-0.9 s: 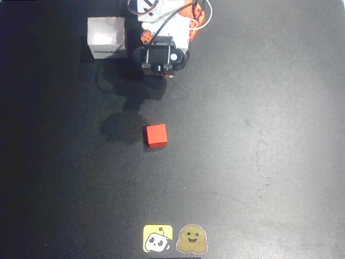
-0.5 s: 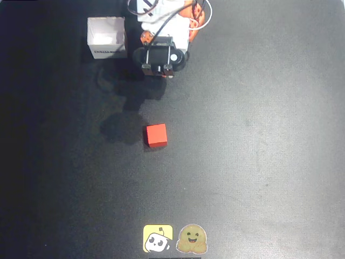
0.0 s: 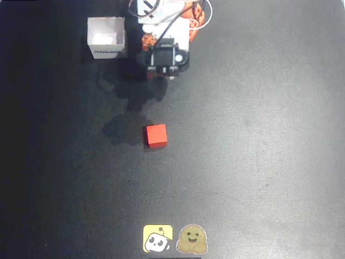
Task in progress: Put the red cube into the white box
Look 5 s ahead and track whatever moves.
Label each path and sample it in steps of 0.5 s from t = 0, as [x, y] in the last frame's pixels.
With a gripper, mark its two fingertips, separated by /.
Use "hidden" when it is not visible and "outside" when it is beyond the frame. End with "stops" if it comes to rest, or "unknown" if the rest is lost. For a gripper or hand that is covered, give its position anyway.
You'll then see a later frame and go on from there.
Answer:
red cube: [157, 135] [157, 135] [157, 135] [157, 135] [157, 135] [157, 135] [157, 135] [159, 135] [159, 135] [150, 120] [130, 84]
gripper: [171, 77]/[158, 77] [174, 78]/[159, 78] [175, 91]/[158, 92] [168, 112]/[146, 114] [171, 118]/[148, 121] [172, 122]/[150, 125] [175, 127]/[148, 131] [176, 133]/[155, 136] [176, 134]/[165, 136] [170, 118]/[159, 119] [146, 86]/[136, 82]

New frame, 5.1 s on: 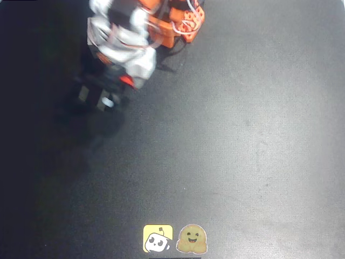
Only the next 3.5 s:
red cube: [126, 77] [103, 43] [98, 26] [95, 22] hidden hidden hidden [113, 36]
gripper: [139, 79]/[129, 74] [117, 49]/[110, 42] [108, 34]/[102, 26] [105, 35]/[92, 23] [101, 39]/[100, 39] [142, 99]/[142, 99] [169, 87]/[169, 87] [173, 81]/[173, 81]

